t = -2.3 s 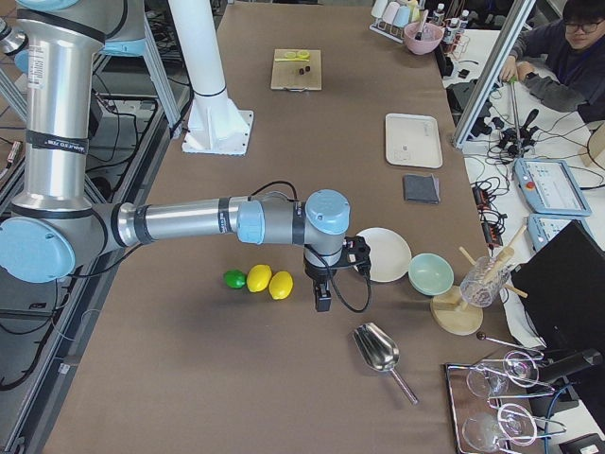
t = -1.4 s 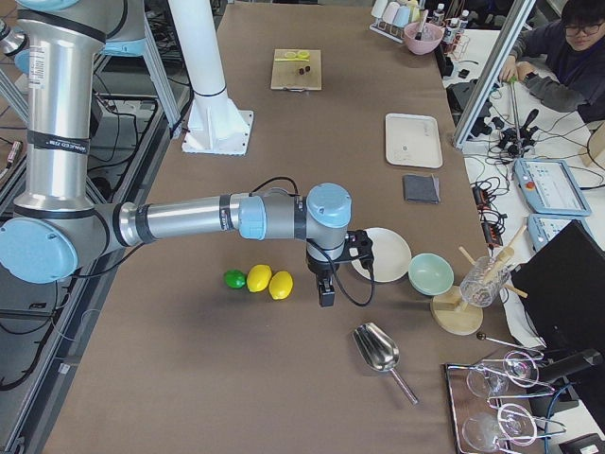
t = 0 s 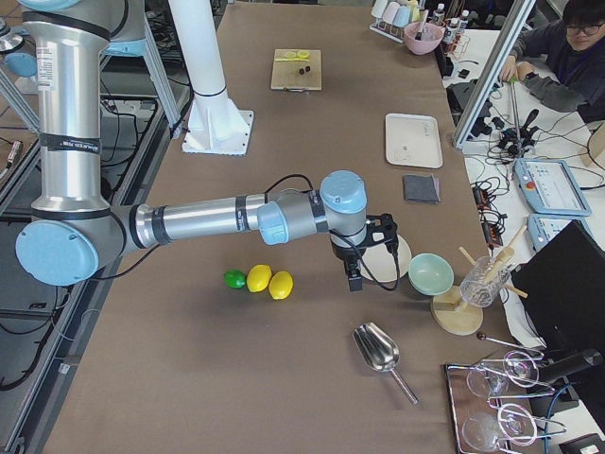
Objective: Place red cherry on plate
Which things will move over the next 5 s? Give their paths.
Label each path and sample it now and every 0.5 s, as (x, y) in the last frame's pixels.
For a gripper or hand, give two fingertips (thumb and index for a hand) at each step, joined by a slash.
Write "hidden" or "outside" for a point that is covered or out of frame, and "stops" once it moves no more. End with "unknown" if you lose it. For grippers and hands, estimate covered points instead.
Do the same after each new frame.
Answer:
round white plate: (381, 254) (381, 254) (381, 254) (381, 254) (381, 254) (373, 252) (366, 232) (365, 194) (365, 155) (358, 141) (348, 137)
hand on the left: (515, 75)/(509, 80) (515, 75)/(509, 80) (515, 75)/(509, 80) (515, 75)/(509, 80) (515, 75)/(509, 80) (515, 75)/(509, 80) (515, 75)/(509, 80) (516, 75)/(509, 80) (516, 75)/(509, 80) (526, 60)/(524, 62) (540, 40)/(544, 37)
robot's right gripper: (350, 255)/(355, 286) (360, 253)/(363, 280) (365, 260)/(366, 283) (366, 263)/(365, 281) (365, 268)/(364, 284) (365, 274)/(364, 283) (368, 265)/(368, 267) (368, 220)/(367, 221) (358, 173)/(358, 174) (343, 148)/(343, 149) (330, 146)/(329, 147)

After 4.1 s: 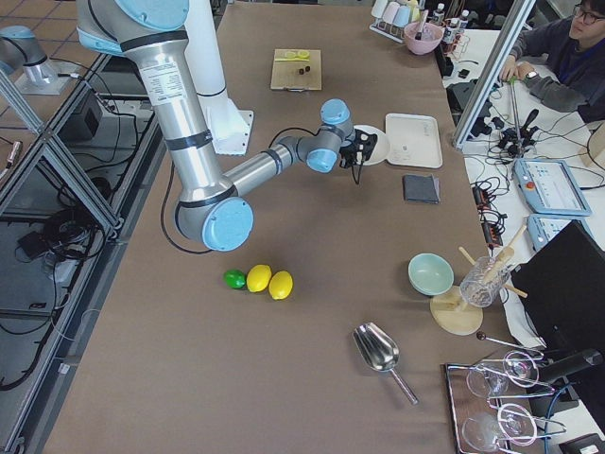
round white plate: (365, 145) (355, 140) (345, 136) (337, 132) stops
hand on the left: (516, 75)/(510, 80) (530, 55)/(530, 55) (544, 35)/(550, 30) (555, 20)/(566, 10) (554, 19)/(567, 9) (554, 19)/(568, 8) (553, 18)/(566, 8) (553, 18)/(566, 8) (553, 18)/(565, 8) (552, 19)/(564, 10) (551, 20)/(562, 13)
robot's left gripper: outside/(360, 4) outside/(360, 4) outside/(360, 4) outside/(359, 6) (344, 21)/(341, 25) (323, 36)/(320, 40) (311, 54)/(307, 61) (310, 66)/(307, 73) (311, 69)/(308, 75) stops
robot's right gripper: (355, 163)/(354, 164) (339, 147)/(338, 148) (329, 145)/(327, 149) (342, 137)/(337, 152) (371, 147)/(366, 168) (376, 188)/(376, 213) (368, 222)/(370, 251) (366, 226)/(368, 255) stops

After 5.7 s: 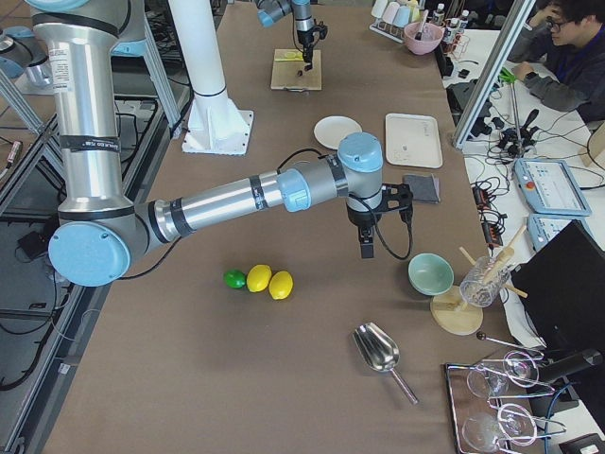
pair of dark red cherries: (303, 71) (315, 84) (327, 98) (341, 115) (351, 128) stops
hand on the left: (550, 21)/(562, 14) (550, 21)/(561, 14) (549, 21)/(560, 14) (550, 21)/(561, 15) (551, 22)/(562, 15) (553, 25)/(564, 16) (556, 27)/(566, 16) (556, 33)/(556, 38) (561, 28)/(561, 31) (566, 21)/(569, 16) (570, 17)/(574, 8)
robot's left gripper: (310, 71)/(310, 72) (315, 76)/(315, 76) (332, 91)/(332, 92) (349, 112)/(349, 113) (354, 114)/(354, 119) (355, 94)/(356, 102) (370, 34)/(368, 45) outside outside outside outside
robot's right gripper: (366, 227)/(368, 256) (365, 227)/(367, 257) (360, 236)/(361, 266) (353, 246)/(354, 276) (350, 250)/(350, 281) (338, 263)/(336, 294) (325, 279)/(320, 310) (324, 280)/(319, 311) (323, 282)/(318, 313) (322, 287)/(316, 319) (323, 287)/(317, 318)

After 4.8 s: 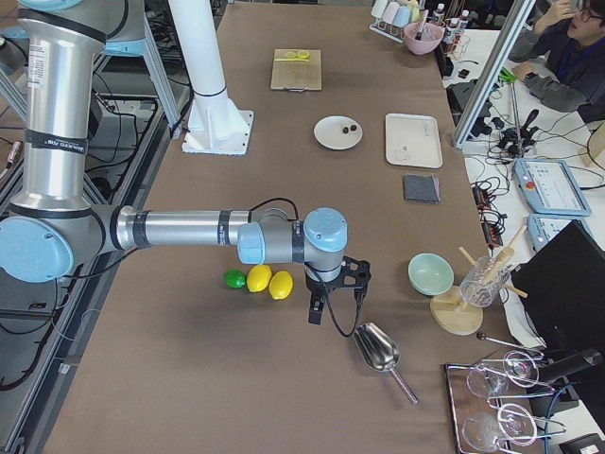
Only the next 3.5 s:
hand on the left: (570, 16)/(574, 7) (570, 19)/(573, 10) (570, 21)/(573, 12) (570, 23)/(573, 14) (570, 22)/(572, 14) (570, 22)/(570, 13) (550, 39)/(548, 36) (525, 62)/(520, 66)

